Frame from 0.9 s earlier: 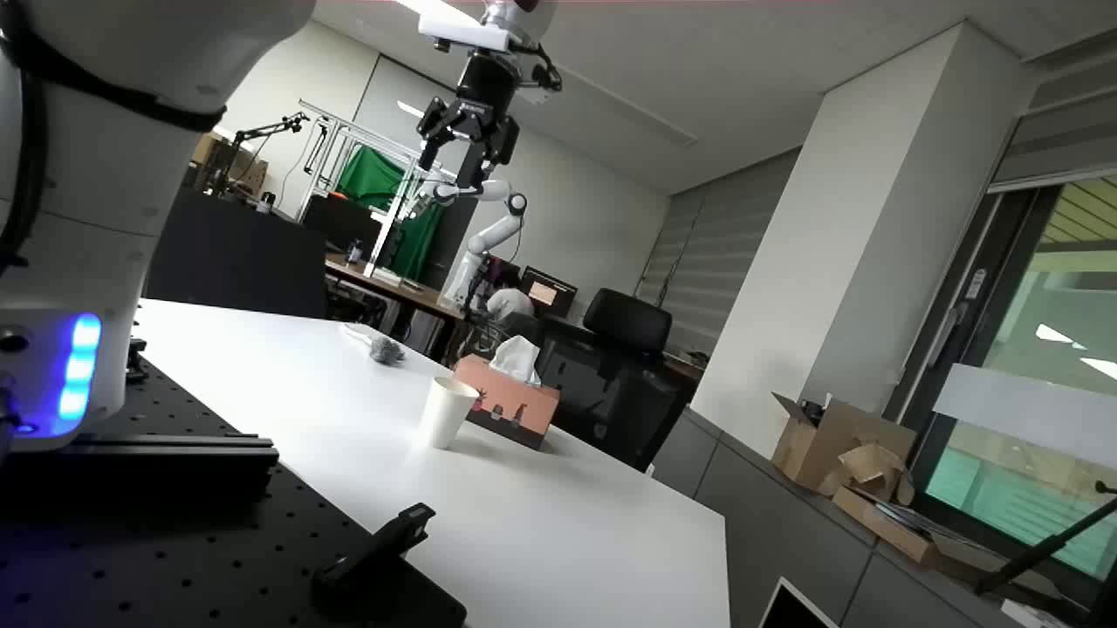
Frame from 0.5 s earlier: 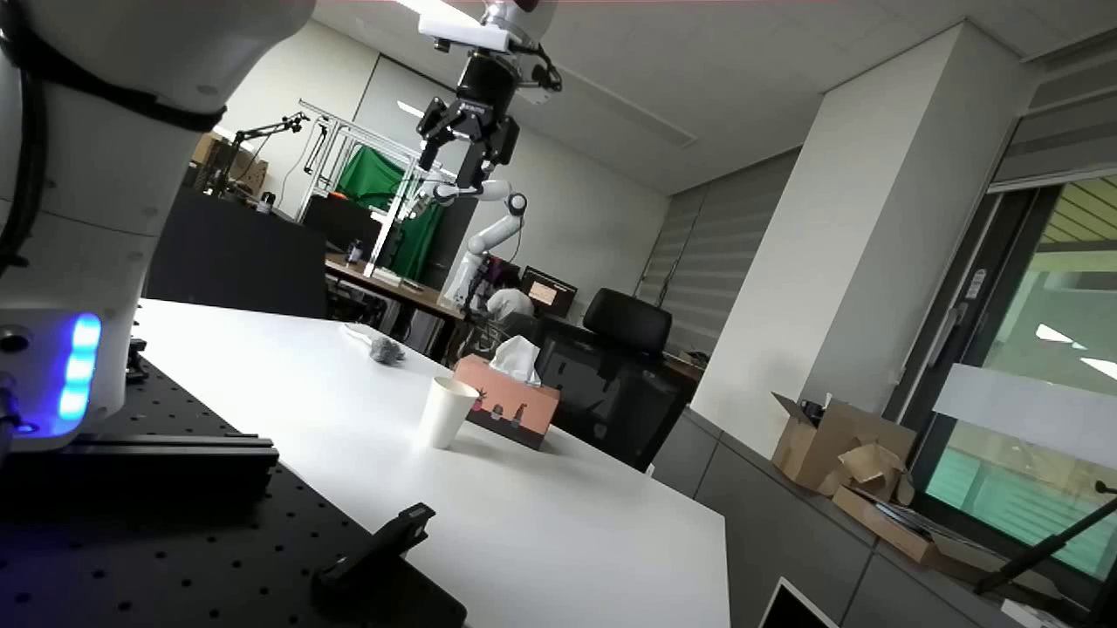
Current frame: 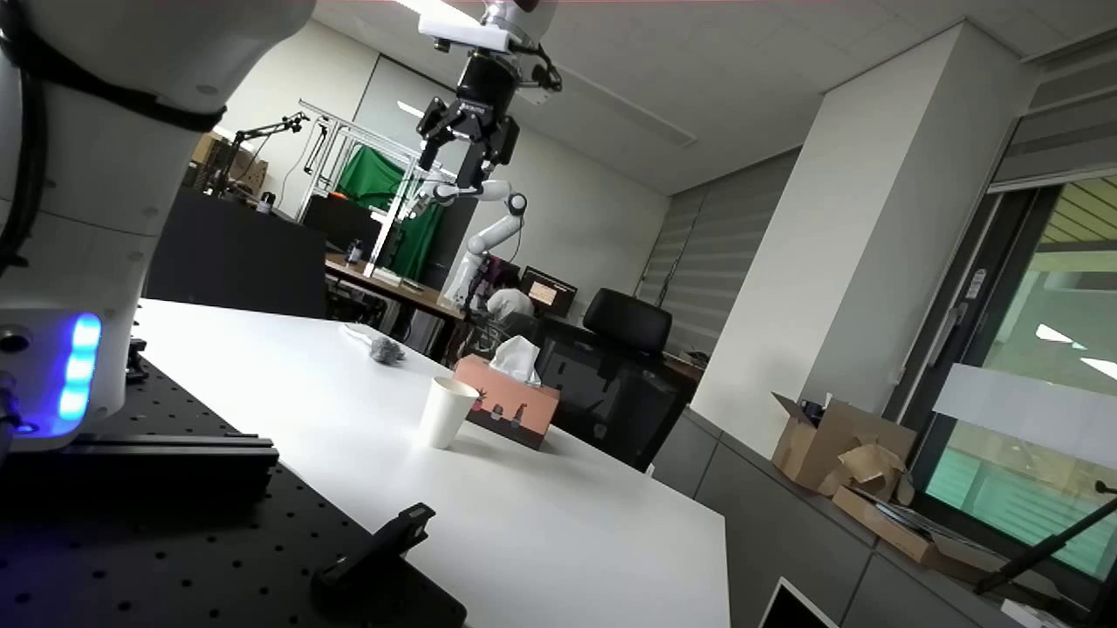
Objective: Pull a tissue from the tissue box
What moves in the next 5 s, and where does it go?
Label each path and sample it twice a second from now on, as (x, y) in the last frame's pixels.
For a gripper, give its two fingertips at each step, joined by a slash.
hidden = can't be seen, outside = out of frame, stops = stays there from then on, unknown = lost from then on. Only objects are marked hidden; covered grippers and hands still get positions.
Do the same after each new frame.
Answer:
gripper: (473, 184)/(427, 168) (523, 228)/(483, 214) (564, 300)/(532, 286) (569, 322)/(542, 307) (570, 322)/(542, 306) (569, 324)/(542, 309) (538, 348)/(522, 331) (525, 358)/(515, 340) (525, 360)/(517, 350) (515, 351)/(512, 349) (545, 337)/(545, 337)

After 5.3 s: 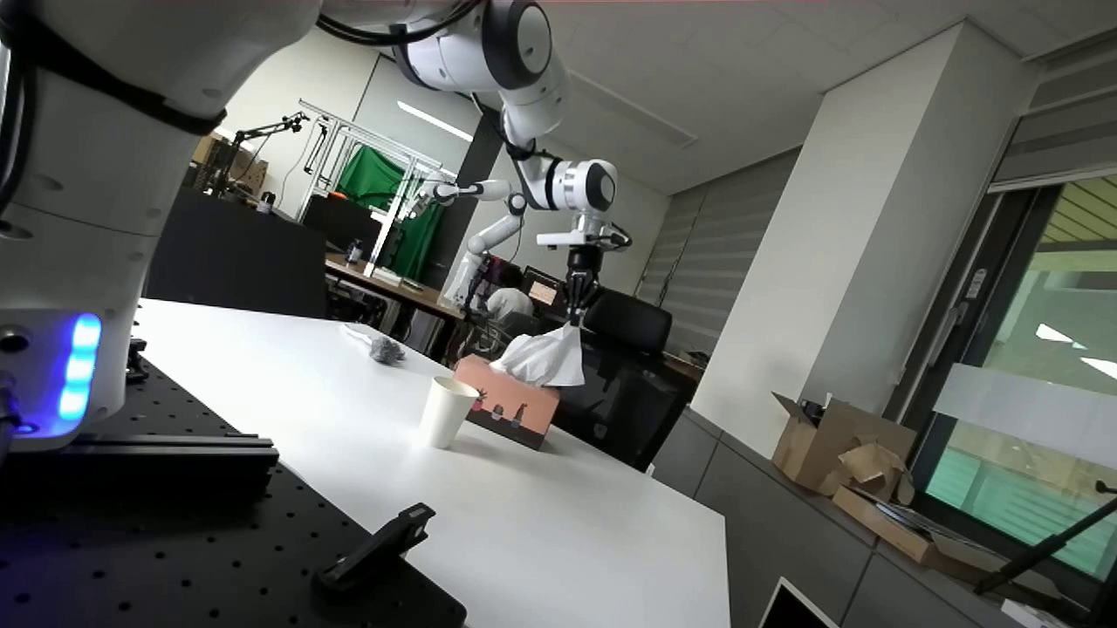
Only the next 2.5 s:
white tissue: (546, 359) (578, 385) (609, 410) (638, 437) (620, 478) (602, 519)
pink tissue box: (504, 403) (512, 408) (519, 412) stops
gripper: (574, 324)/(574, 324) (636, 306)/(636, 306) (685, 312)/(685, 312) (645, 374)/(645, 374) (589, 438)/(586, 439) (599, 396)/(575, 396)

